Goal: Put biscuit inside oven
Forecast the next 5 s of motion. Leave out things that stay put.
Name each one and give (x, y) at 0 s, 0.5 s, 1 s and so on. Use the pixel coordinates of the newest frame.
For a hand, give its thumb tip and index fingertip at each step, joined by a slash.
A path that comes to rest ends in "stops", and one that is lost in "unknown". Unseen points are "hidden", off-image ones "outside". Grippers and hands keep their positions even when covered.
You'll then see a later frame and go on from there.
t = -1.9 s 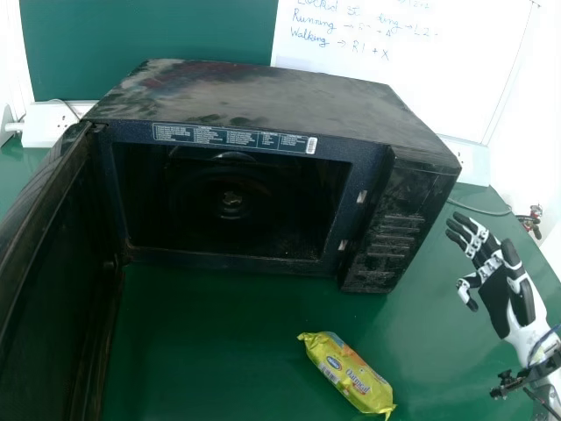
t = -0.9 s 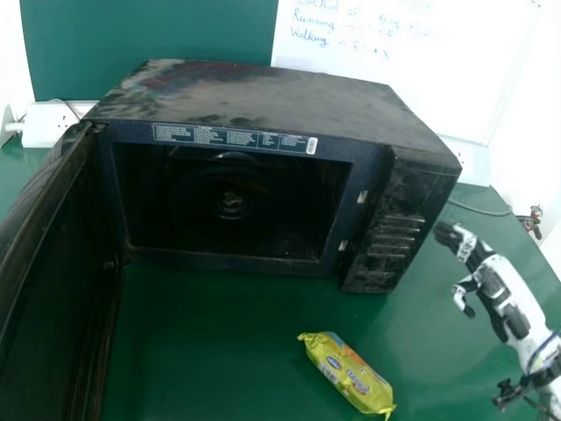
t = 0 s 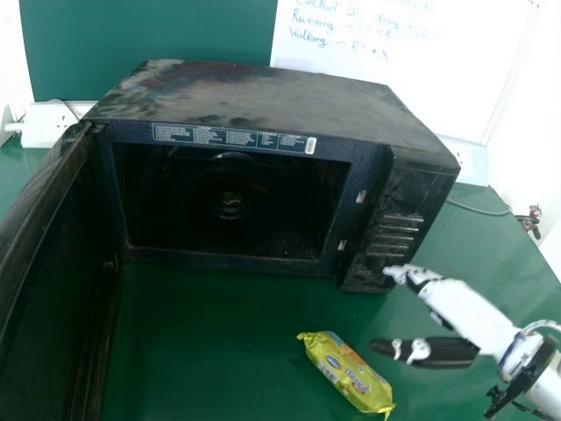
yellow-green biscuit packet: (348, 373) (348, 373) (348, 373) (348, 373) (348, 373) (348, 373) (348, 373) (343, 369) (339, 365) (339, 359) (345, 355)
right robot hand: (372, 345)/(384, 271) (359, 367)/(366, 293) (349, 370)/(361, 298) (339, 373)/(357, 303) (332, 380)/(354, 312) (331, 393)/(351, 328) (329, 406)/(349, 344) (328, 402)/(348, 343) (330, 395)/(348, 342) (334, 383)/(352, 339) (334, 370)/(358, 338)

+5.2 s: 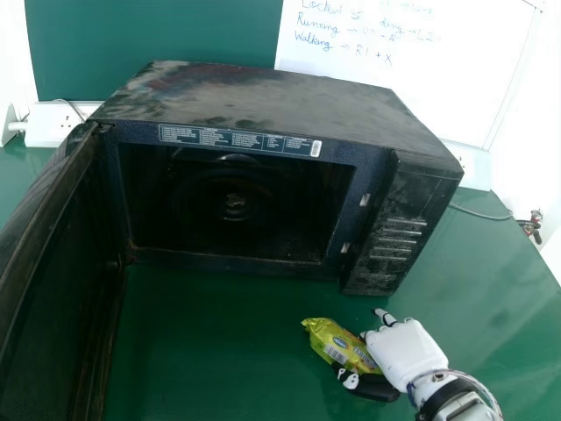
yellow-green biscuit packet: (348, 353) (334, 349) (320, 335) (300, 316) (275, 284) (262, 256) (257, 235) (252, 213) (250, 194) (255, 189) (258, 189)
right robot hand: (334, 365)/(360, 338) (320, 363)/(346, 335) (306, 351)/(332, 320) (288, 332)/(313, 299) (265, 304)/(289, 268) (254, 275)/(277, 241) (247, 250)/(272, 220) (240, 226)/(268, 199) (237, 203)/(266, 180) (242, 196)/(270, 177) (245, 195)/(273, 179)

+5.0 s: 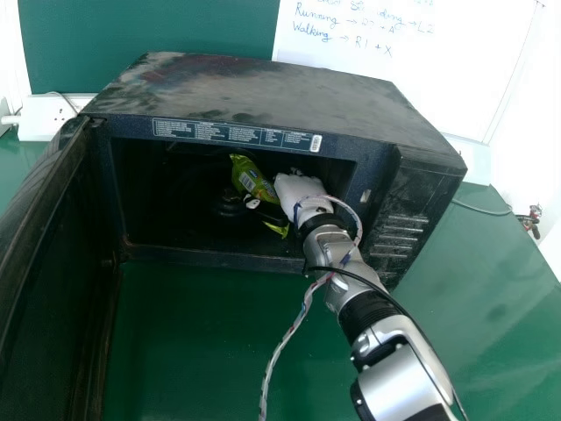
yellow-green biscuit packet: (258, 189) (255, 188) (253, 188) (249, 194) (242, 205) (234, 215) (234, 219) (238, 219) (243, 219) (236, 219) (236, 219)
right robot hand: (245, 195)/(273, 179) (241, 193)/(270, 178) (238, 193)/(268, 177) (236, 196)/(267, 175) (231, 200)/(265, 172) (227, 204)/(264, 170) (231, 213)/(268, 169) (240, 224)/(277, 170) (250, 235)/(286, 172) (278, 271)/(305, 195) (339, 291)/(329, 210)

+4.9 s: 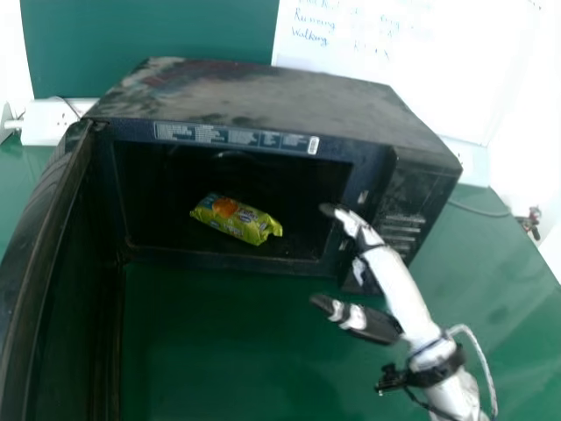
black microwave oven door: (65, 296) (67, 296) (67, 296) (68, 297) (119, 289) (169, 281) (219, 273) (231, 260) (236, 254) (236, 254) (239, 233)
left robot hand: outside outside outside outside outside outside (72, 369)/(120, 298) (83, 373)/(132, 298) (97, 367)/(150, 289) (124, 344)/(180, 276) (147, 322)/(207, 261)
right robot hand: (312, 299)/(321, 208) (445, 257)/(360, 220) (492, 228)/(392, 225) (502, 234)/(406, 238) (500, 234)/(409, 236) (497, 235)/(412, 235) (494, 235)/(415, 233) (488, 233)/(417, 230) (482, 233)/(415, 231) (487, 232)/(413, 235) (485, 232)/(411, 232)

